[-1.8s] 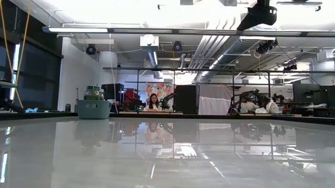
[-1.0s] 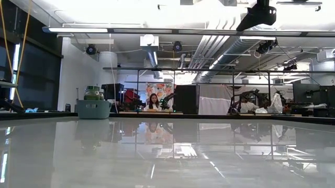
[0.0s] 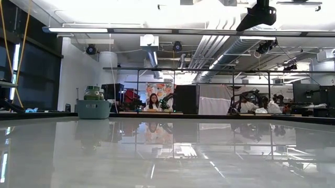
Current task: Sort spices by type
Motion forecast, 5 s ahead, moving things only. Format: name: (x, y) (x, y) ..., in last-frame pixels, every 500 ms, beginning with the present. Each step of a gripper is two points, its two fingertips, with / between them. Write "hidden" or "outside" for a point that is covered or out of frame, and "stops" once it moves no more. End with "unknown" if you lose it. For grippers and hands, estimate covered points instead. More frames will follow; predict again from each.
robot's right gripper: (232, 2)/(236, 33) (232, 2)/(236, 33) (232, 2)/(236, 33) (232, 2)/(236, 33) (231, 3)/(235, 33) (232, 3)/(235, 33) (231, 3)/(235, 33) (231, 2)/(234, 33) outside/(229, 18) outside outside/(206, 20)

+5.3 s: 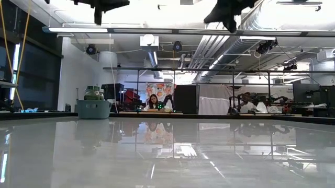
robot's left gripper: outside (111, 18)/(111, 18) (92, 31)/(92, 31) (92, 41)/(92, 41) (92, 41)/(92, 41) (92, 40)/(92, 40) (92, 40)/(92, 40) (92, 41)/(92, 41) (92, 41)/(92, 41) (90, 40)/(90, 40) (90, 49)/(90, 49)
robot's right gripper: (202, 25)/(203, 27) outside outside outside (230, 1)/(230, 1) (243, 19)/(243, 19) (257, 36)/(257, 36) (258, 57)/(258, 57) (257, 60)/(257, 60) (268, 45)/(268, 45) (270, 44)/(270, 44)

